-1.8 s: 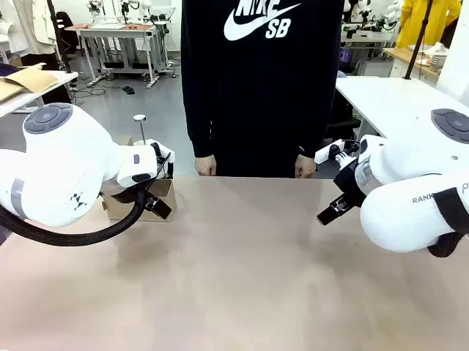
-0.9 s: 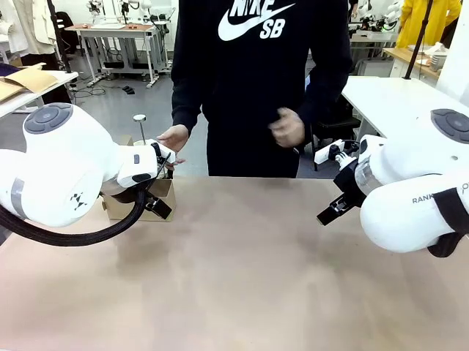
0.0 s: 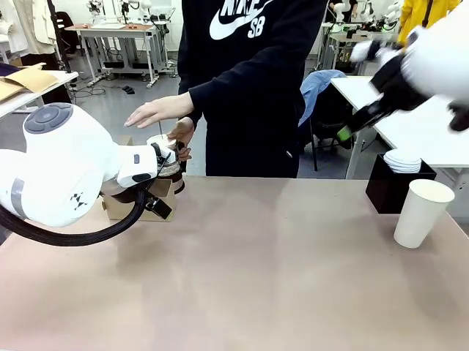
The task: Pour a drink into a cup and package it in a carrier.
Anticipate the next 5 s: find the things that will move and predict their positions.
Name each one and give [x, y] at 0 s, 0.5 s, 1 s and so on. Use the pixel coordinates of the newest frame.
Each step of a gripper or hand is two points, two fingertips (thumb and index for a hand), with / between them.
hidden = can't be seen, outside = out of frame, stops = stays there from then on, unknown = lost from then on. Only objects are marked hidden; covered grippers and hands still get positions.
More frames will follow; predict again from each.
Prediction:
hand on the right: [147, 120]/[125, 125] [147, 122]/[127, 128] [149, 124]/[129, 131] [150, 127]/[130, 133] [152, 129]/[131, 136] [152, 131]/[132, 137] [154, 134]/[132, 141] [155, 136]/[134, 144] [156, 138]/[135, 146] stops
robot's right gripper: [368, 123]/[343, 133] outside outside outside outside outside [458, 196]/[464, 215] [441, 201]/[446, 219] [428, 200]/[430, 218] [411, 204]/[414, 221] [396, 205]/[400, 221]

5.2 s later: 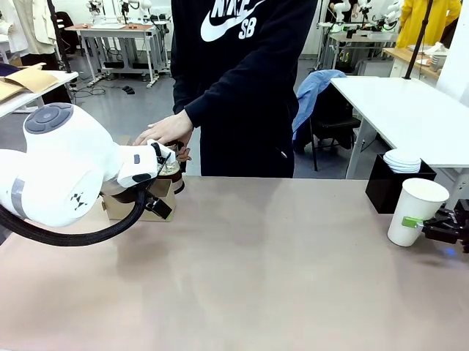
glass French press: [166, 164] [163, 135] [163, 116] [167, 109] [172, 102] [183, 97] [229, 97] [269, 114] [270, 116] stops
white paper cup: [415, 212] [408, 198] [389, 185] [351, 173] [313, 161] [300, 156] stops
hand on the left: [169, 137]/[178, 149] [166, 108]/[174, 119] [164, 88]/[171, 99] [163, 80]/[169, 91] [163, 73]/[167, 83] [172, 68]/[175, 78] [219, 70]/[219, 82] [265, 89]/[259, 99] [280, 92]/[270, 98] [286, 95]/[278, 97] [289, 94]/[283, 96]
hand on the right: [156, 140]/[136, 148] [153, 108]/[135, 117] [153, 87]/[137, 95] [158, 80]/[141, 87] [162, 74]/[146, 79] [174, 68]/[159, 72] [232, 61]/[218, 62] [269, 75]/[278, 83] [282, 79]/[294, 92] [287, 83]/[300, 98] [290, 84]/[304, 101]
robot's right gripper: [399, 205]/[402, 220] [399, 204]/[402, 218] [366, 168]/[361, 180] [307, 152]/[299, 161] [293, 151]/[285, 159] stops

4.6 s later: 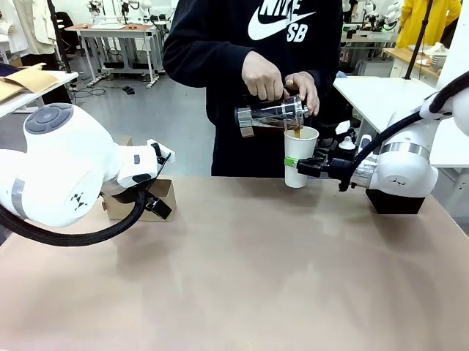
glass French press: [270, 116] [273, 113] [277, 111] [274, 116] [256, 121] [196, 140] [155, 158] [146, 163] stops
hand on the left: [287, 95]/[279, 97] [290, 94]/[283, 96] [294, 92]/[288, 94] [283, 91]/[276, 99] [248, 95]/[245, 108] [190, 113]/[193, 126] [157, 128]/[163, 140] [161, 144]/[165, 153] [184, 169]/[180, 175] [205, 174]/[200, 180] [225, 172]/[222, 178]
hand on the right: [288, 83]/[301, 99] [291, 84]/[305, 101] [294, 85]/[308, 104] [283, 82]/[297, 97] [250, 81]/[258, 92] [195, 104]/[187, 110] [160, 124]/[144, 128] [184, 135]/[173, 140] [271, 149]/[273, 155] [339, 148]/[346, 156] [392, 144]/[402, 154]

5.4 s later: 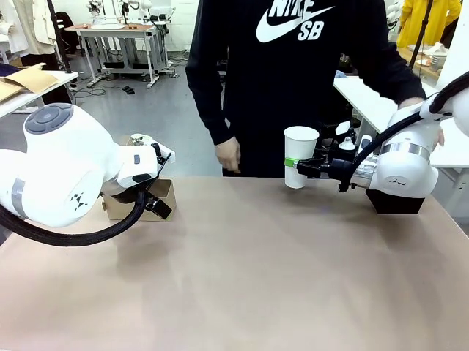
glass French press: [146, 163] [146, 163] [146, 163] [146, 163] [146, 163] [146, 163] [148, 161] [149, 159] [174, 146] [242, 126] [297, 111]
white paper cup: [300, 156] [300, 156] [300, 156] [300, 158] [300, 158] [300, 157] [300, 157] [300, 157] [300, 157] [303, 155] [321, 118]
white plastic lid: hidden [319, 108] [301, 131] [302, 135] [303, 135] [303, 135] [303, 135] [303, 135] [303, 135] [306, 132] [326, 91]
hand on the left: [239, 159]/[238, 172] [279, 151]/[283, 175] [286, 145]/[287, 179] [288, 146]/[288, 179] [242, 156]/[240, 177] [185, 169]/[180, 175] [171, 153]/[172, 161] [158, 137]/[164, 148] [175, 116]/[182, 128] [234, 103]/[235, 115] [287, 94]/[286, 106]
hand on the right: [404, 143]/[418, 150] [309, 108]/[321, 119] [287, 126]/[288, 138] [285, 132]/[288, 144] [288, 141]/[292, 151] [292, 151]/[297, 159] [296, 151]/[300, 159] [300, 151]/[304, 159] [307, 152]/[311, 159] [312, 151]/[316, 158] outside
robot's right gripper: [293, 153]/[285, 161] [293, 153]/[285, 161] [293, 153]/[285, 161] [293, 155]/[285, 162] [293, 155]/[285, 162] [293, 154]/[285, 162] [293, 154]/[285, 162] [293, 154]/[285, 162] [293, 154]/[285, 162] [293, 154]/[285, 162] [316, 115]/[306, 121]

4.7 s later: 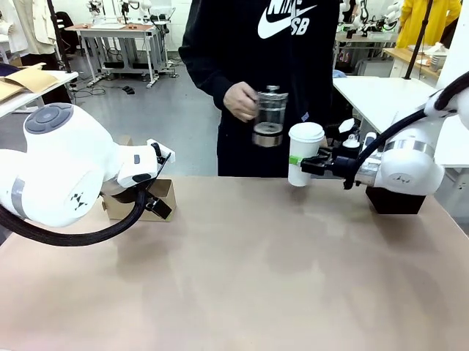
glass French press: [270, 118] [316, 106] [343, 86] [355, 67] [368, 63] [398, 72] [415, 75] [415, 83] stops
white paper cup: [304, 154] [332, 94] [351, 49] [358, 29] stops
white plastic lid: [307, 132] [338, 63] hidden hidden hidden hidden hidden hidden hidden hidden hidden
hand on the left: [258, 98]/[256, 110] [307, 92]/[306, 104] [335, 75]/[334, 87] [342, 61]/[342, 73] outside [396, 64]/[394, 74] [412, 71]/[408, 80] [413, 78]/[409, 87] [410, 84]/[404, 93] [406, 93]/[399, 101] [382, 107]/[380, 113]
robot's left gripper: [168, 217]/[145, 201] [168, 217]/[145, 201] [168, 217]/[145, 201] [168, 217]/[145, 201] [168, 217]/[145, 201] [166, 213]/[142, 196] [149, 168]/[117, 153] [146, 141]/[111, 134] [146, 148]/[118, 144] [133, 150]/[127, 150] [133, 153]/[128, 153]
robot's right gripper: [298, 150]/[290, 158] [325, 91]/[315, 97] [346, 33]/[338, 36] stops

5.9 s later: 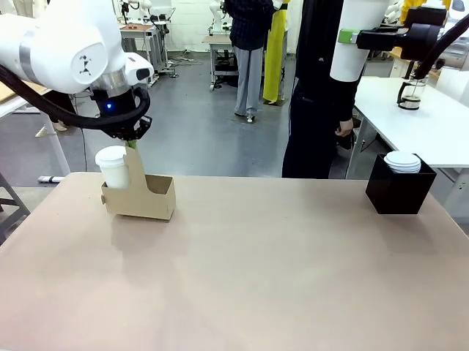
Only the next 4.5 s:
white paper cup: [359, 31] [359, 31] [359, 31] [359, 31] [359, 31] [359, 31] [359, 31] [341, 55] [313, 98] [297, 124]
white plastic lid: hidden hidden hidden hidden hidden hidden hidden [353, 18] [322, 63] [303, 90]
brown cardboard cup carrier: [138, 187] [170, 185] [215, 211] [244, 235] [251, 244] stops
white paper cup with lid: [119, 177] [146, 173] [191, 198] [221, 223] [227, 232] stops
hand on the left: [338, 132]/[344, 135] [338, 132]/[344, 135] [338, 132]/[344, 135] [337, 131]/[344, 135] [329, 129]/[336, 132] [318, 123]/[325, 127] [325, 116]/[328, 120] [325, 115]/[326, 120] outside [221, 121]/[221, 127]
robot's left gripper: [134, 148]/[133, 148] [159, 133]/[159, 133] [215, 165]/[214, 165] [247, 189]/[246, 189] [255, 204]/[254, 204] [256, 203]/[255, 203] [263, 202]/[247, 201] [264, 181]/[236, 178] [187, 163]/[153, 149] [162, 171]/[133, 152]
robot's right gripper: [346, 31]/[338, 34] [346, 31]/[338, 34] [346, 31]/[338, 34] [346, 31]/[338, 34] [346, 31]/[338, 34] [346, 31]/[338, 34] [346, 31]/[338, 34] [324, 54]/[323, 60] [284, 101]/[292, 114] [278, 116]/[288, 130]

